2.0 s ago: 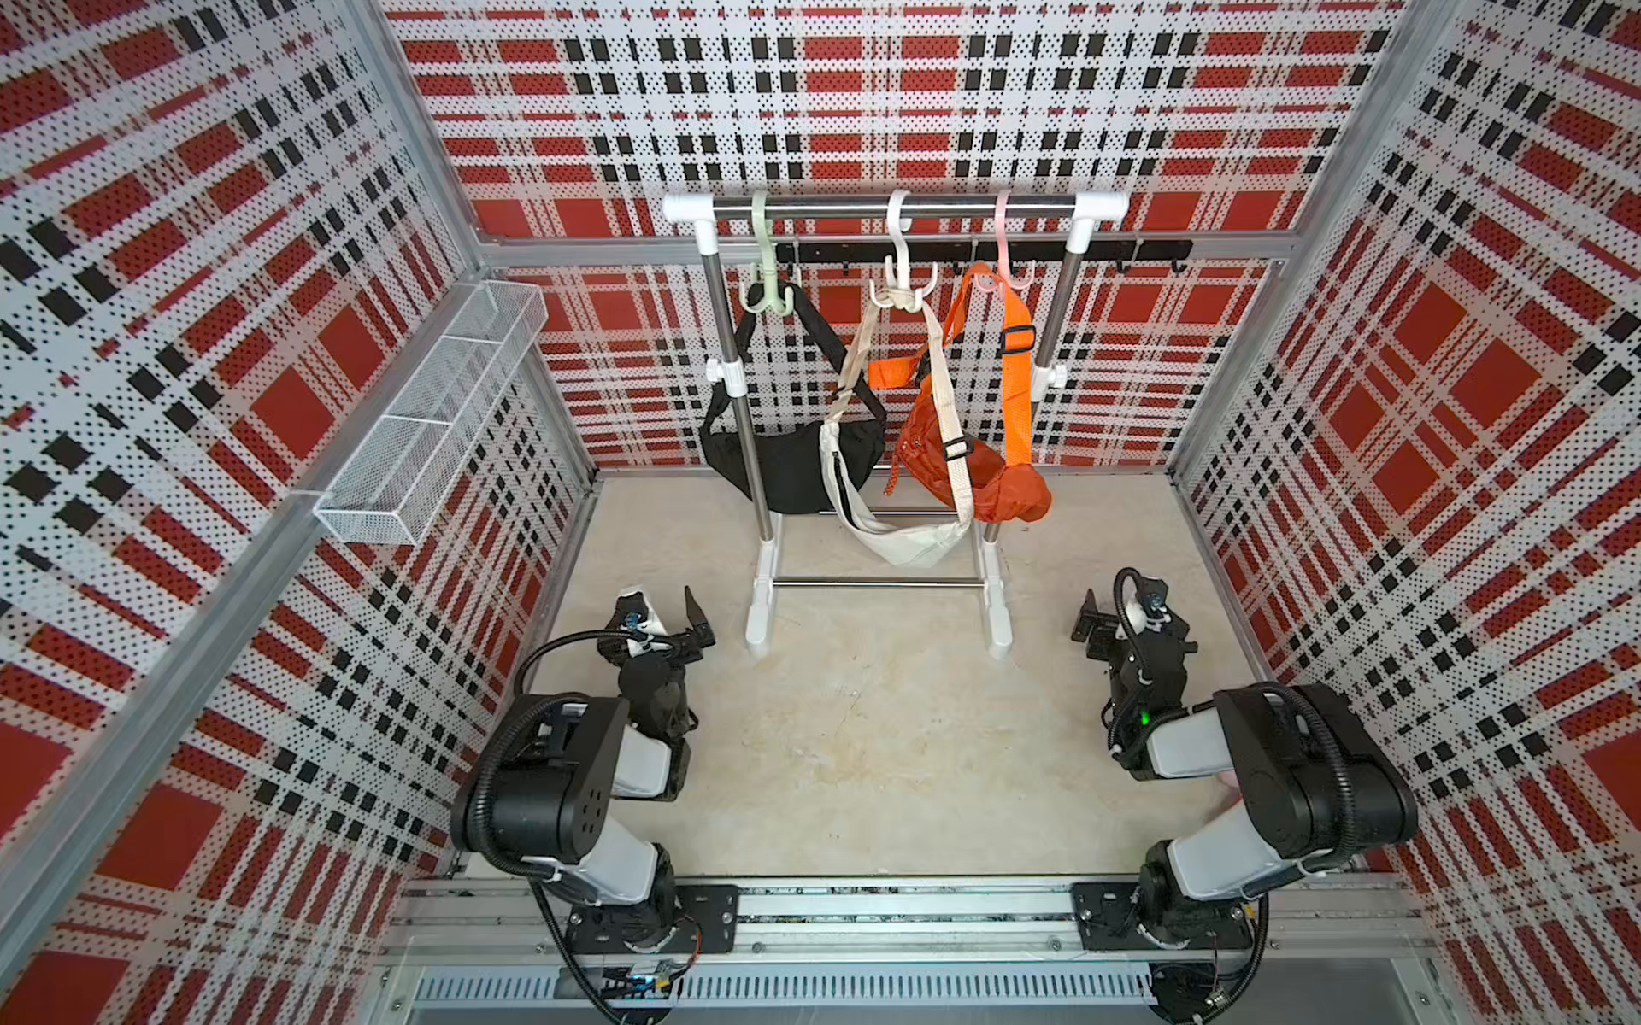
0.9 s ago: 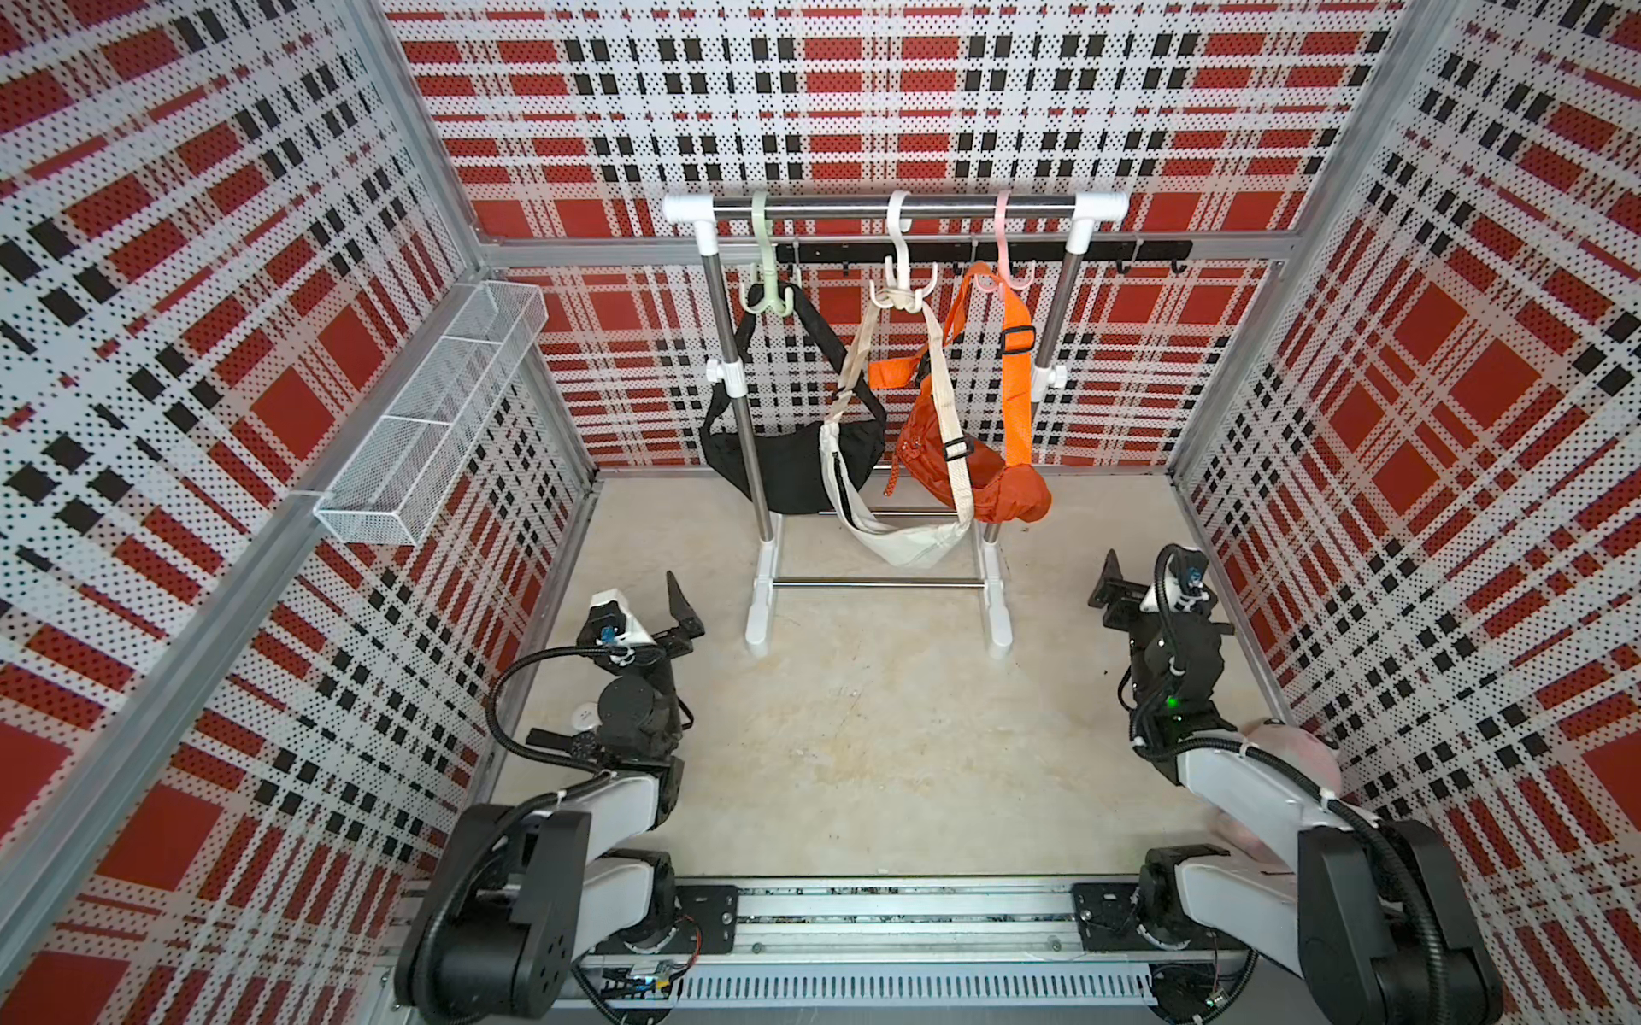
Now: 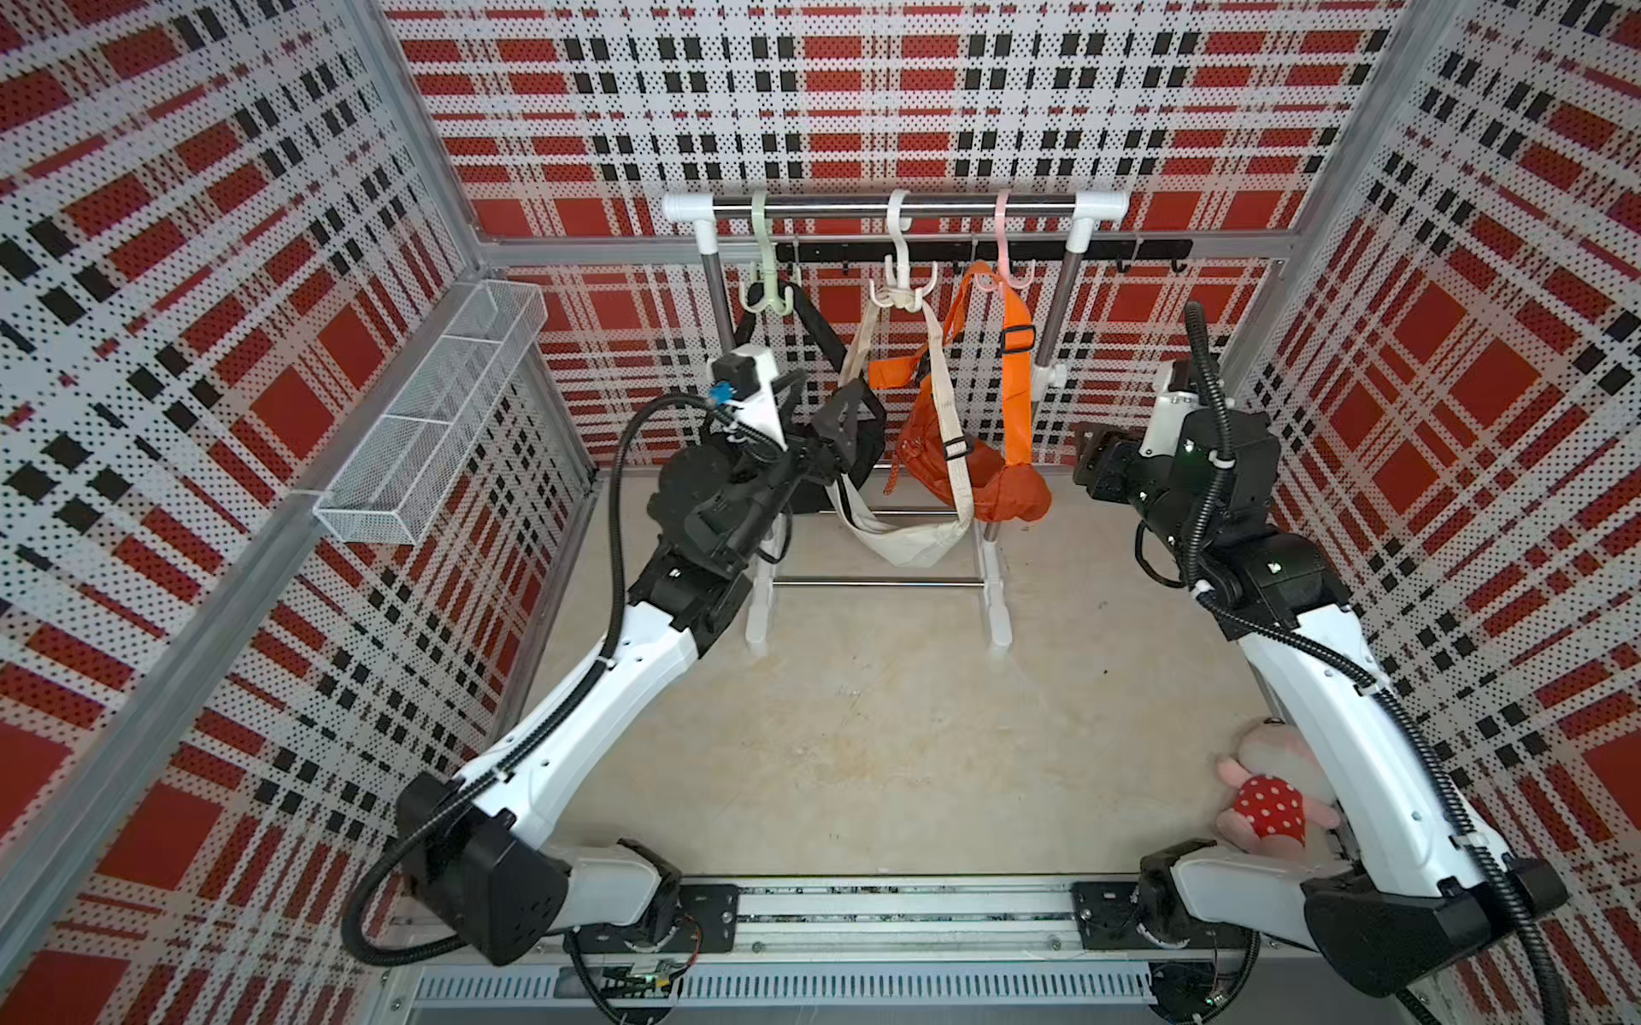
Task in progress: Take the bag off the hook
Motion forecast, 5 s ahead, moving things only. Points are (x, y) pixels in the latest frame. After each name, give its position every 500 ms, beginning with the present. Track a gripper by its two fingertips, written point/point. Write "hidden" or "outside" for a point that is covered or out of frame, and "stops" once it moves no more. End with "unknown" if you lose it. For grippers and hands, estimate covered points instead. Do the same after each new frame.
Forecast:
orange sling bag: (977, 430) (977, 430) (977, 430) (973, 432) (976, 434) (982, 436) (988, 433) (998, 427) (1026, 446) (1043, 514) (1049, 609)
robot's left gripper: (806, 375)/(859, 387) (945, 313)/(990, 329) (933, 307)/(971, 315) (935, 308)/(973, 317) (949, 303)/(974, 311) (961, 305)/(966, 307) (967, 304)/(969, 305) (965, 281)/(968, 282) (984, 294)/(986, 295) (1019, 353)/(1021, 354) (1049, 450)/(1051, 452)
robot's right gripper: (1078, 428)/(1130, 437) (1042, 385)/(1087, 393) (1006, 373)/(1054, 376) (987, 367)/(1037, 367) (985, 365)/(1028, 365) (995, 364)/(1026, 364) (1018, 359)/(1033, 359) (1033, 337)/(1046, 337) (1065, 341)/(1077, 341) (1103, 391)/(1115, 391) (1152, 480)/(1163, 481)

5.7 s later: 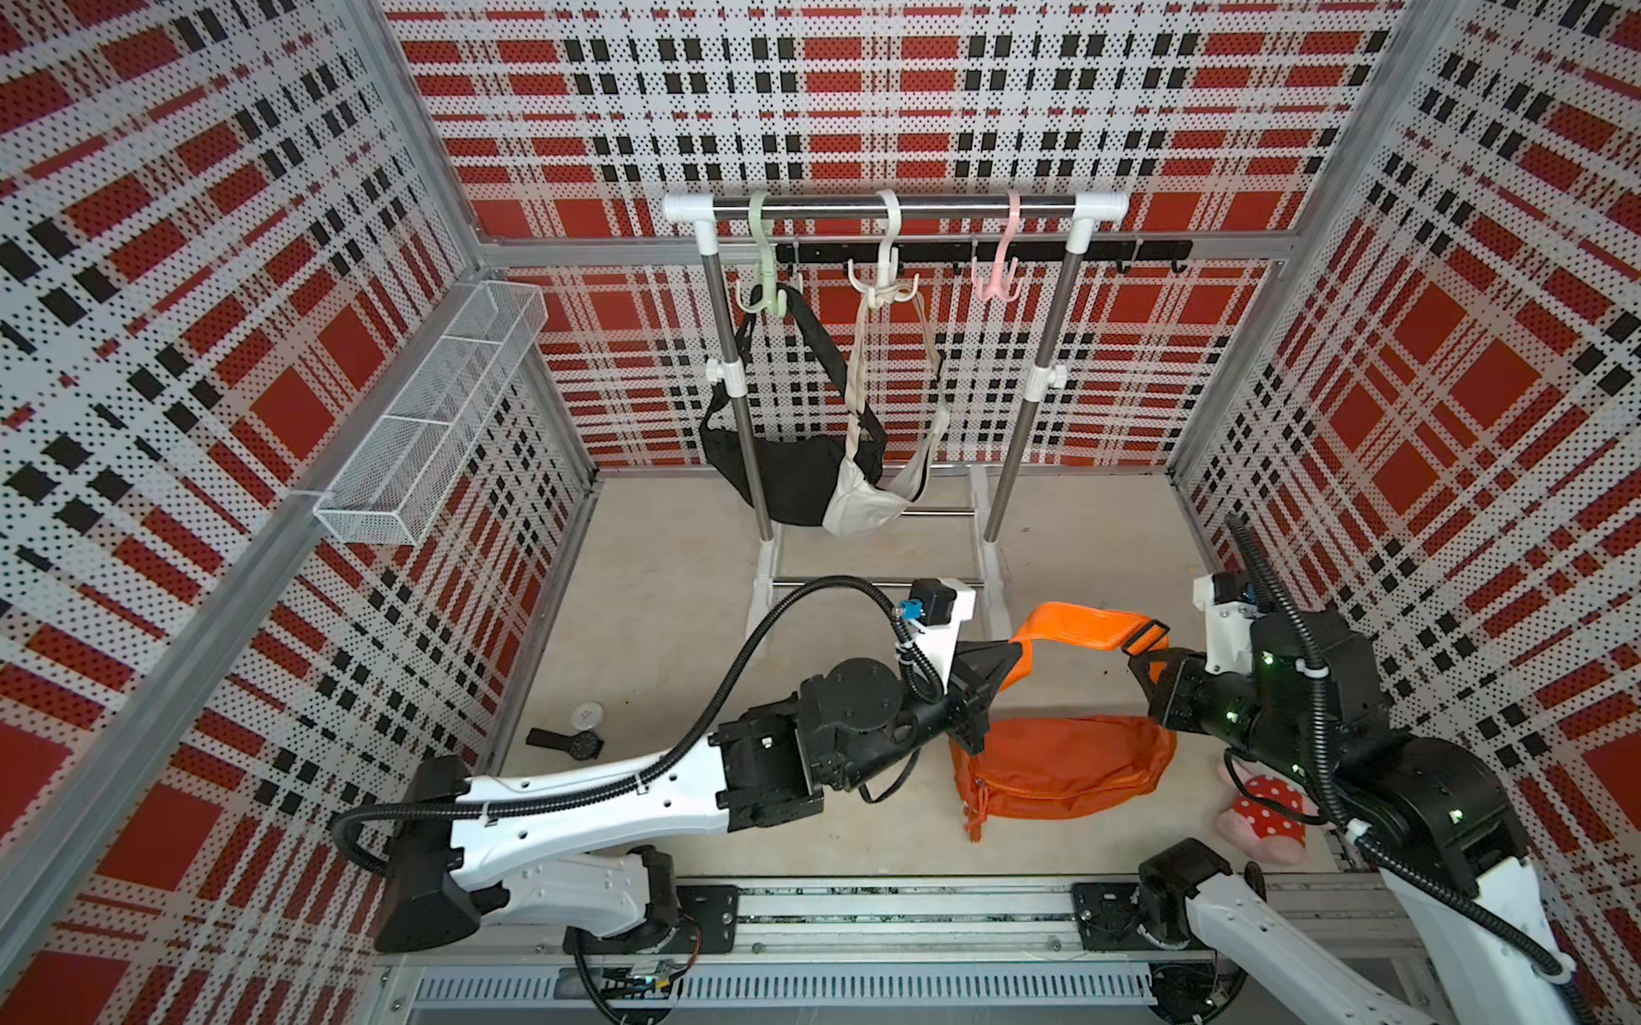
orange sling bag: (1059, 743) (1016, 735) (997, 716) (981, 725) (967, 731) stops
robot's left gripper: (1016, 647)/(1018, 648) (961, 615)/(963, 615) (953, 609)/(954, 610) (938, 642)/(940, 643) (929, 627)/(932, 628) (908, 658)/(937, 662) (899, 639)/(929, 644) (860, 662)/(892, 666) (836, 602)/(867, 603) (804, 480)/(835, 478) (819, 411)/(852, 412)
robot's right gripper: (1129, 657)/(1138, 659) (1089, 649)/(1100, 651) (1067, 650)/(1078, 652) (1064, 684)/(1078, 687) (1040, 663)/(1062, 665) (1032, 691)/(1071, 694) (1042, 657)/(1091, 662) (1021, 672)/(1068, 674) (983, 607)/(1027, 606) (960, 465)/(1003, 459) (937, 399)/(981, 391)

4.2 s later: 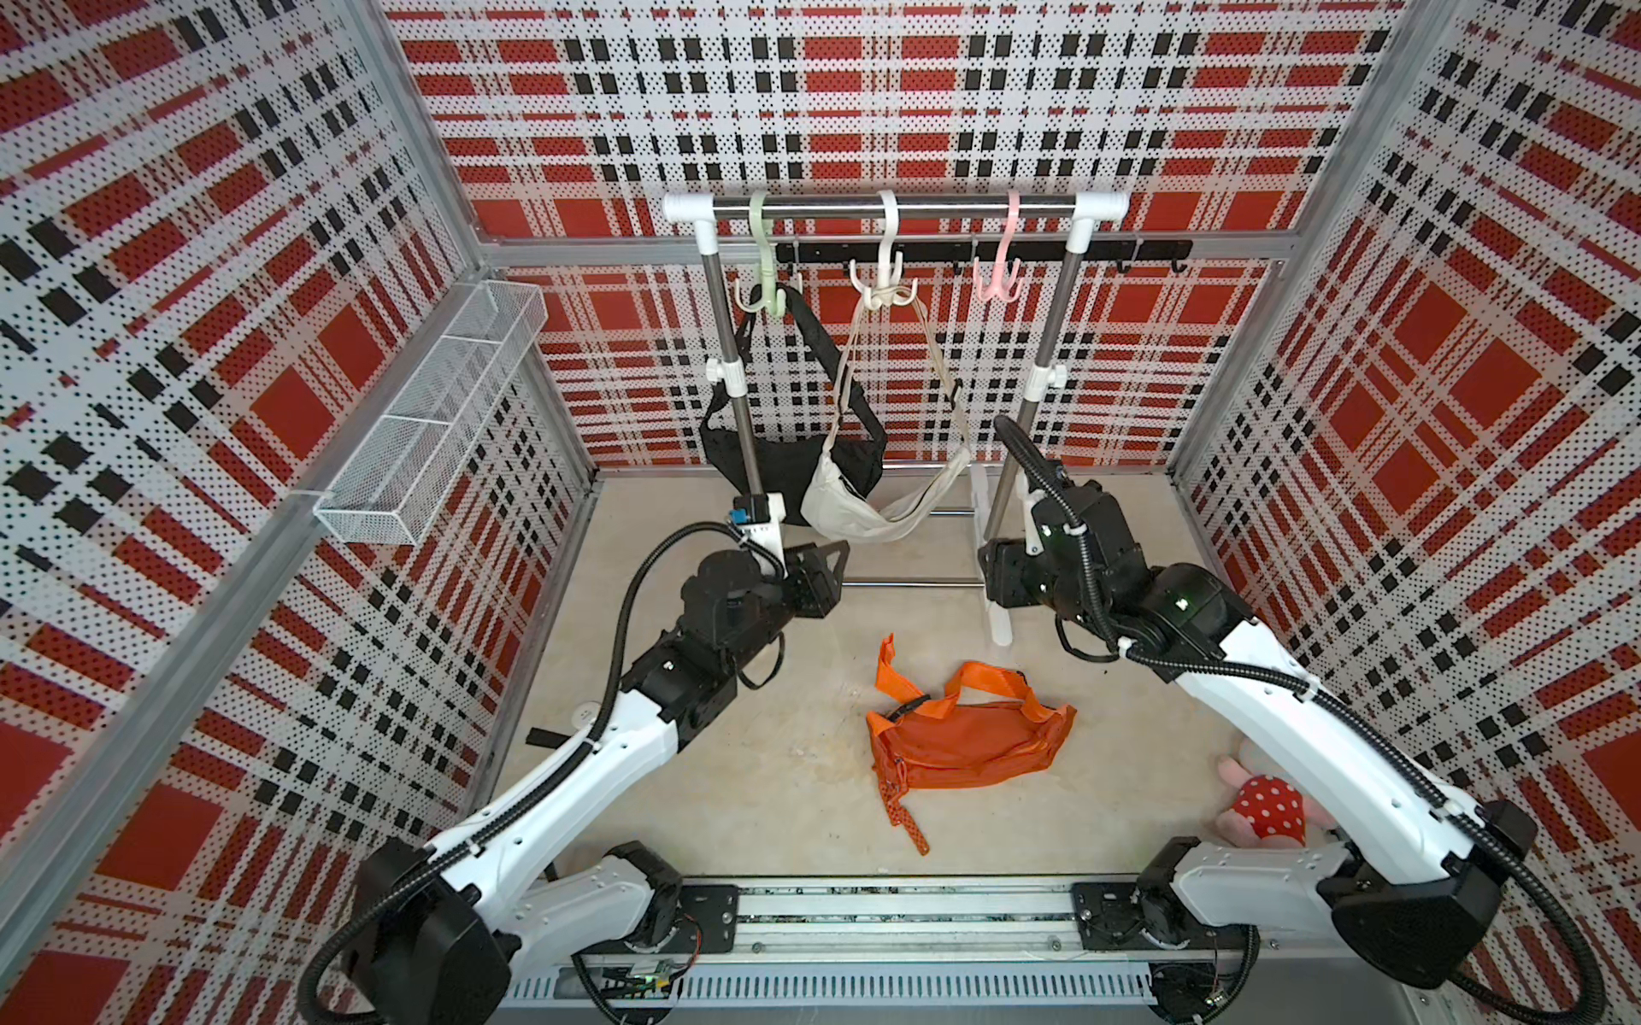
cream sling bag: (877, 469) (877, 469) (877, 469) (877, 469) (877, 469) (877, 469) (875, 460) (869, 437) (876, 422) (883, 430) (864, 465)
robot's left gripper: (815, 548)/(847, 547) (809, 443)/(842, 443) (826, 397)/(859, 400) (836, 381)/(859, 384) (839, 382)/(858, 384) (845, 382)/(849, 382) (840, 373)/(843, 373) (833, 322)/(836, 322) (834, 308)/(837, 308) (833, 340)/(836, 340) (807, 362)/(811, 363)
robot's right gripper: (979, 554)/(1022, 551) (953, 436)/(998, 429) (925, 393)/(970, 383) (916, 370)/(959, 357) (917, 368)/(950, 357) (929, 363)/(938, 360) (931, 354)/(933, 353) (949, 320)/(951, 319) (954, 300)/(956, 299) (939, 324)/(942, 323) (926, 350)/(928, 349)

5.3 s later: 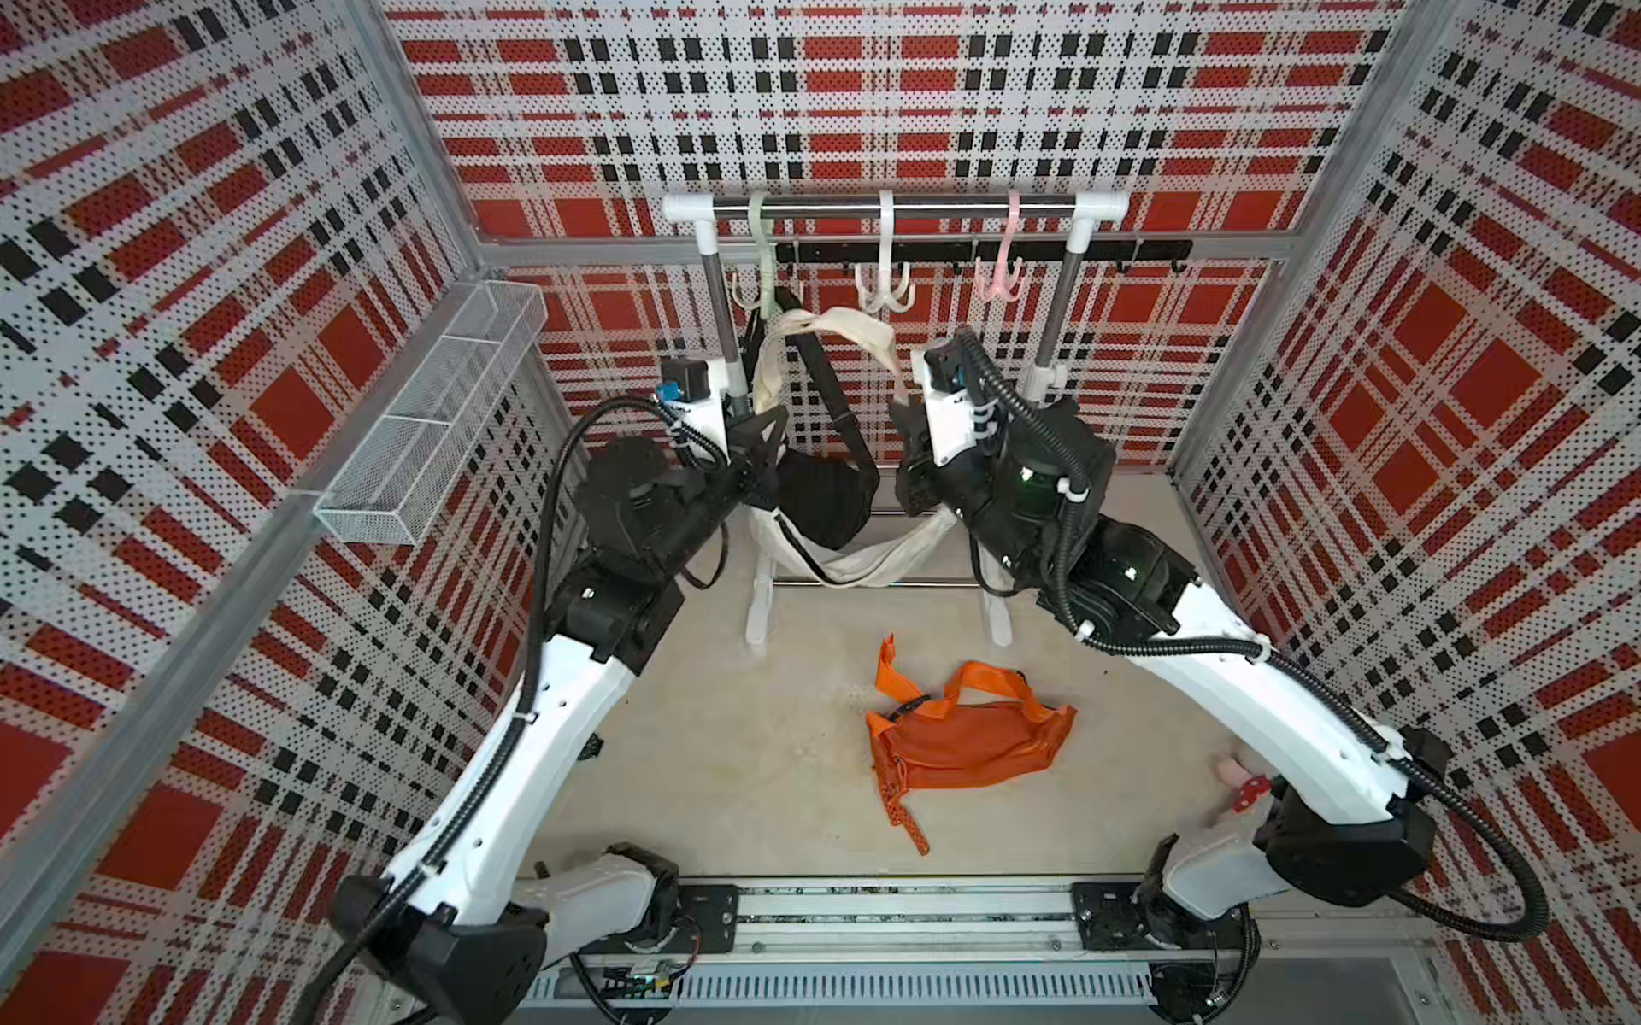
cream sling bag: (844, 489) (805, 597) (792, 641) (791, 688) (792, 738) (795, 750) (781, 755) (761, 758) stops
robot's left gripper: (781, 411)/(785, 412) (749, 518)/(753, 519) (729, 558)/(733, 559) (703, 622)/(706, 622) (738, 644)/(742, 644) (739, 641)/(745, 640) (711, 652)/(721, 647) (682, 637)/(692, 631) (672, 626)/(697, 613) (663, 615)/(692, 601) (662, 608)/(694, 595)
robot's right gripper: (889, 407)/(892, 406) (824, 528)/(826, 526) (806, 576)/(808, 575) (787, 668)/(789, 667) (849, 609)/(851, 608) (811, 618)/(813, 617) (788, 645)/(790, 644) (750, 642)/(751, 641) (779, 642)/(786, 638) (771, 638)/(799, 626) (775, 612)/(806, 599)

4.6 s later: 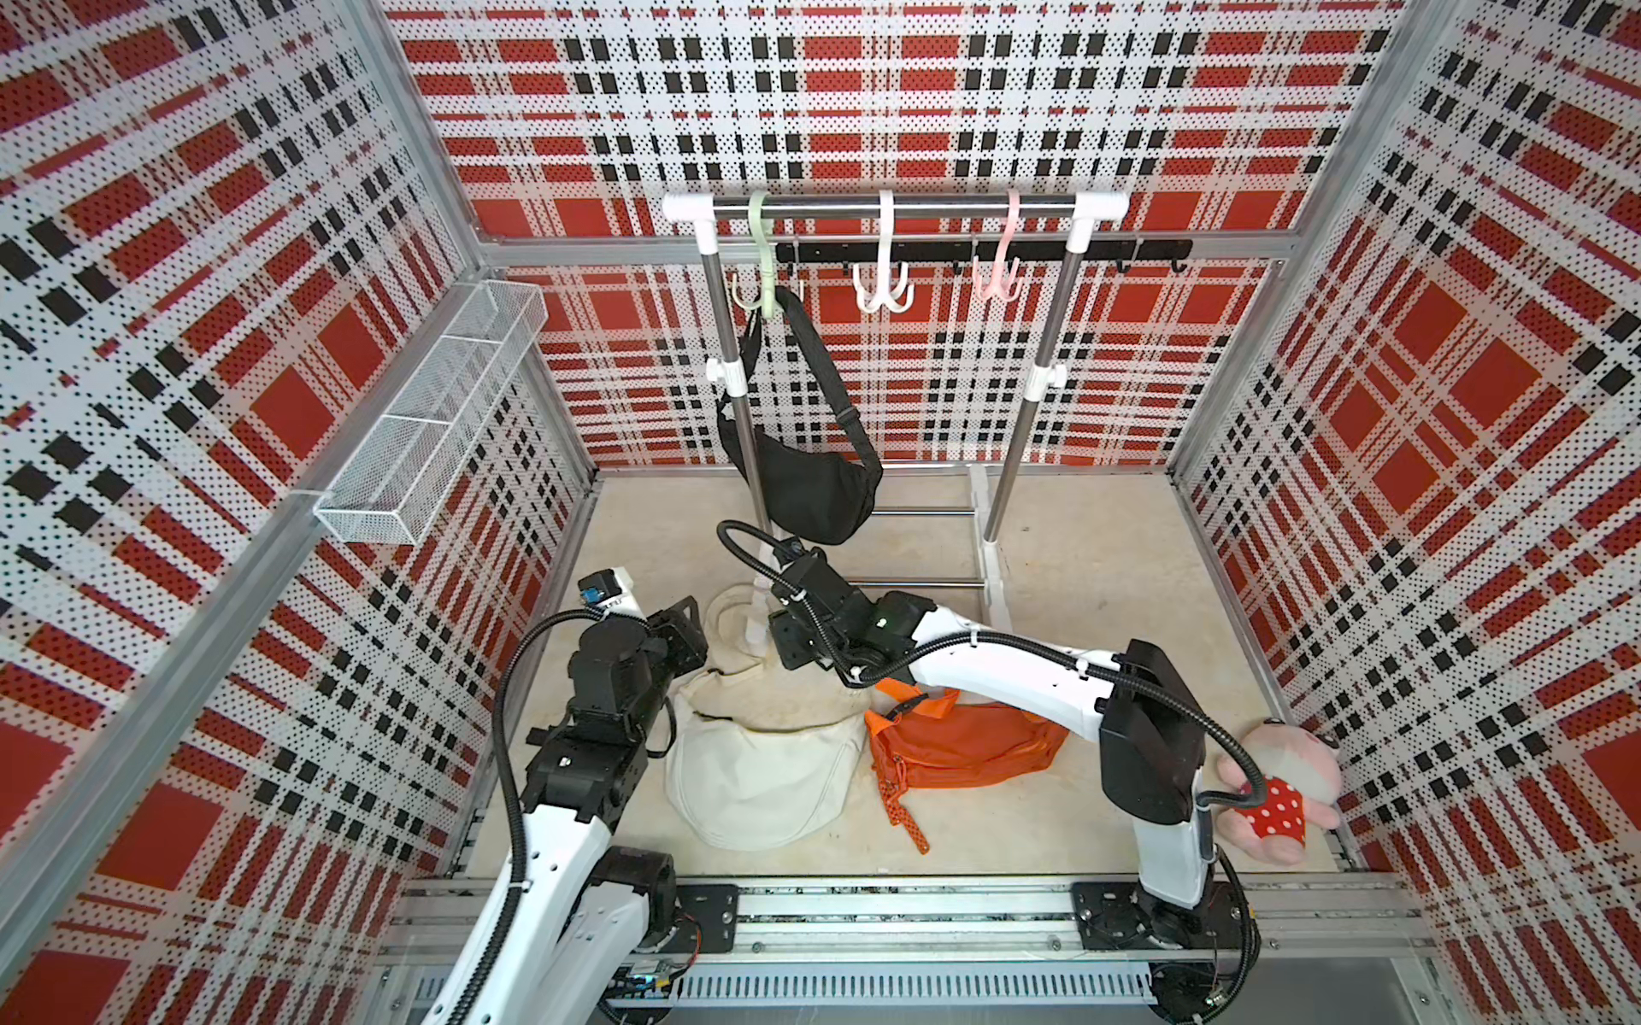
robot's left gripper: (664, 615)/(693, 602) (663, 607)/(695, 594) (665, 559)/(700, 550) (709, 454)/(747, 452) (725, 369)/(759, 369) (741, 346)/(770, 348) (743, 347)/(770, 349) (742, 347)/(770, 348) (742, 342)/(769, 343) (762, 332)/(784, 333) (785, 313)/(806, 314)
robot's right gripper: (771, 630)/(800, 618) (778, 611)/(809, 598) (783, 573)/(819, 558) (813, 458)/(855, 447) (852, 372)/(896, 365) (824, 414)/(866, 399) (815, 402)/(847, 388) (824, 391)/(829, 388) (832, 323)/(836, 321) (838, 313)/(842, 313) (836, 339)/(840, 339)

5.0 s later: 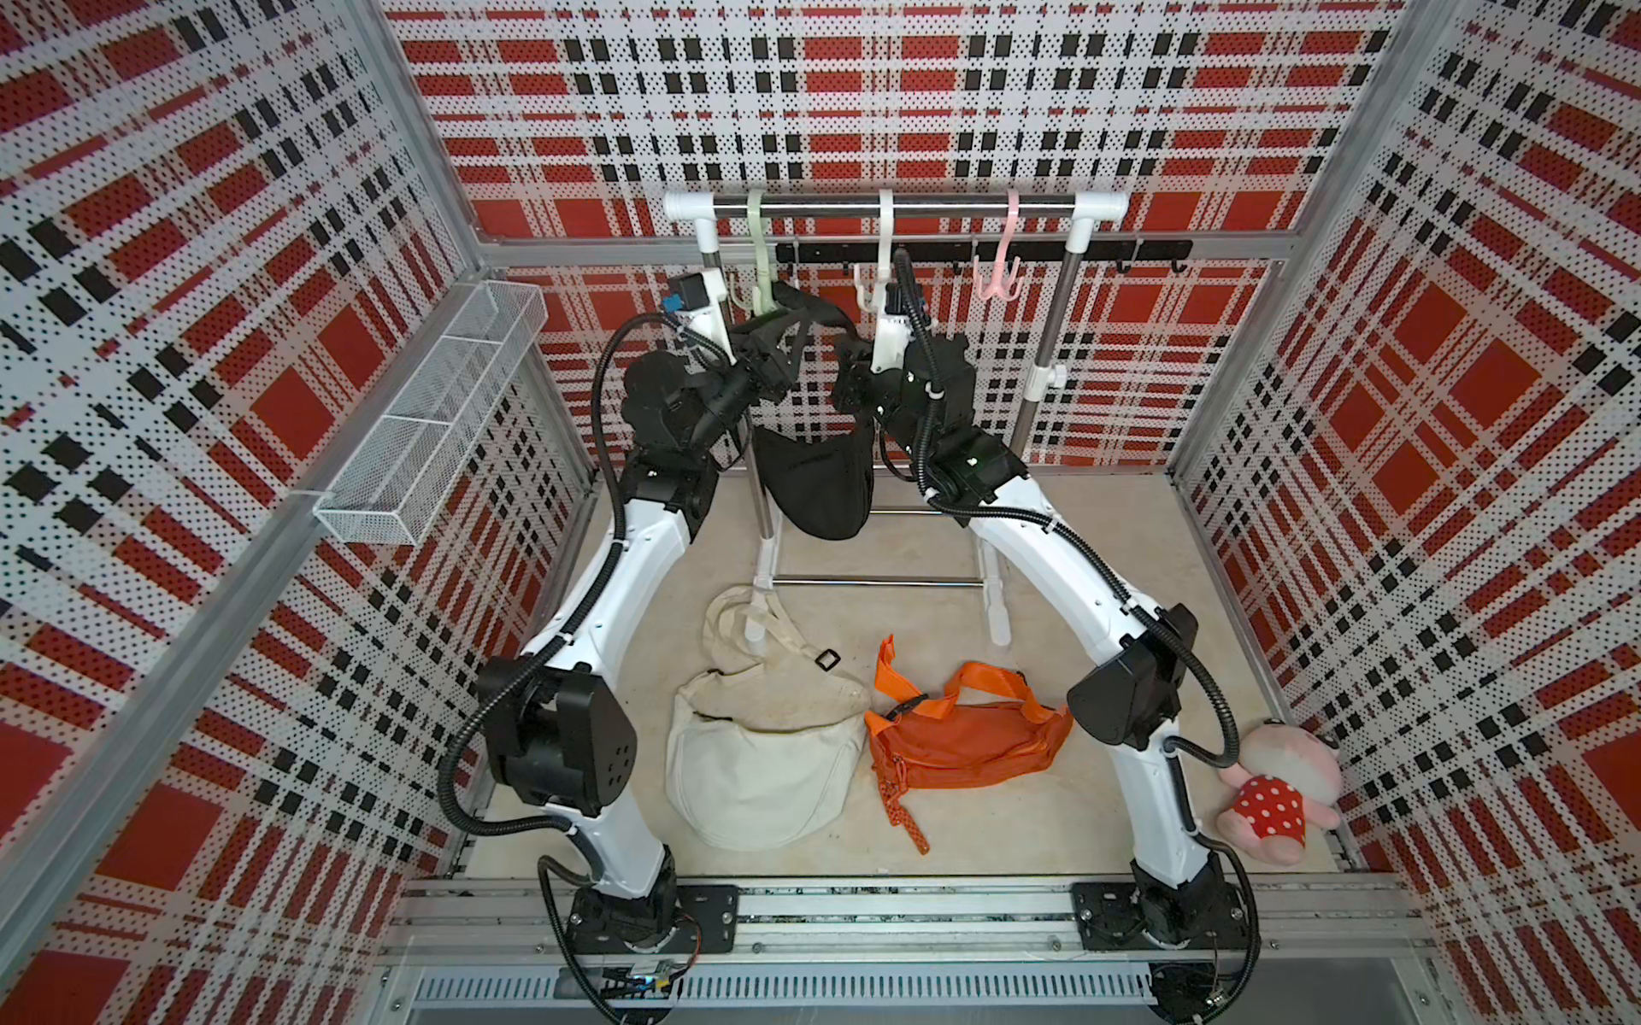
black sling bag: (815, 446) (813, 443) (803, 451) (806, 453) (811, 450) (828, 433) (852, 435) (858, 460) (861, 522) (927, 571) (1034, 599)
green hook: (759, 261) (756, 261) (751, 259) (757, 261) (765, 260) (785, 257) (798, 258) stops
robot's left gripper: (785, 313)/(806, 314) (790, 324)/(801, 320) (800, 321)/(809, 315) (802, 327)/(808, 320) (804, 293)/(806, 290) (833, 261)/(834, 261) (858, 270)/(859, 269) (855, 304)/(856, 303) (852, 351)/(854, 351) (930, 400)/(931, 400) (1095, 448)/(1097, 448)
robot's right gripper: (836, 339)/(840, 339) (832, 347)/(835, 346) (815, 352)/(818, 352) (809, 351)/(812, 350) (805, 356)/(808, 355) (816, 335)/(819, 334) (838, 344)/(841, 344) (853, 380)/(856, 380) (850, 430)/(854, 429) (907, 477)/(911, 476) (1060, 498)/(1065, 498)

